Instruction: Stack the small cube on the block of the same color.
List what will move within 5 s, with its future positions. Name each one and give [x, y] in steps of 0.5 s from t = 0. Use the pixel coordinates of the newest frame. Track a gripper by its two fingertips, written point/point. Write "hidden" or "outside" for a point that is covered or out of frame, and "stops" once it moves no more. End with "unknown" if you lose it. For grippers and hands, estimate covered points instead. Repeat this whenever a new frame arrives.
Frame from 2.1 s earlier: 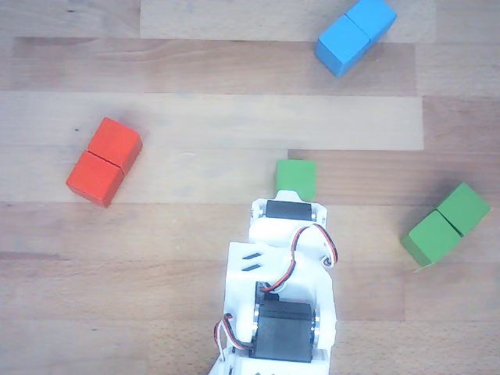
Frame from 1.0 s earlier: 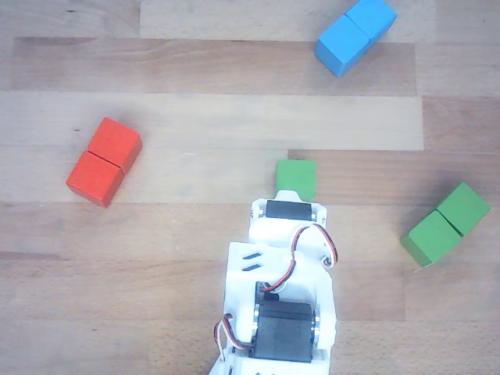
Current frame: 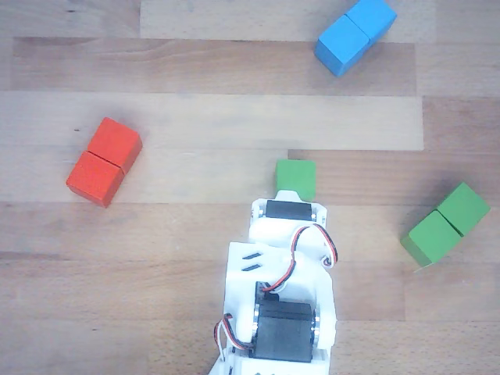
white robot gripper: [287, 203]/[286, 213] [287, 203]/[286, 213] [287, 203]/[286, 213] [288, 201]/[287, 210] [294, 177]/[293, 187] [298, 176]/[297, 186] [299, 170]/[298, 194] [302, 162]/[300, 201] [312, 152]/[306, 203] [301, 153]/[298, 202] [300, 159]/[298, 199]

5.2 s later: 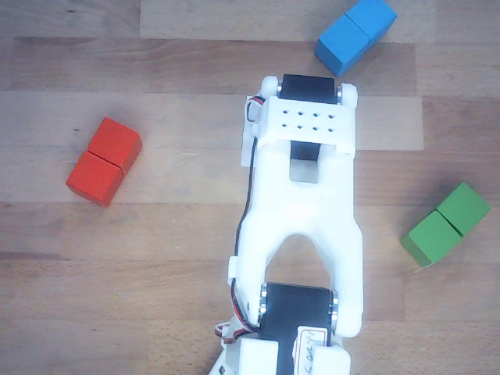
white robot gripper: [300, 162]/[298, 198] [352, 146]/[343, 181] [404, 130]/[388, 164] [448, 150]/[425, 181] [469, 180]/[442, 209] [469, 188]/[442, 215] [473, 199]/[445, 225] [483, 205]/[449, 234] [474, 185]/[436, 224] [379, 125]/[364, 171] [313, 140]/[309, 164]

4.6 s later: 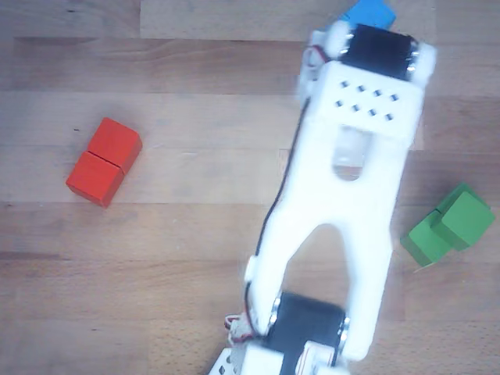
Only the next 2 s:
white robot gripper: [357, 112]/[347, 159] [302, 147]/[300, 165] [297, 171]/[296, 184] [291, 190]/[291, 200] [286, 201]/[285, 210]

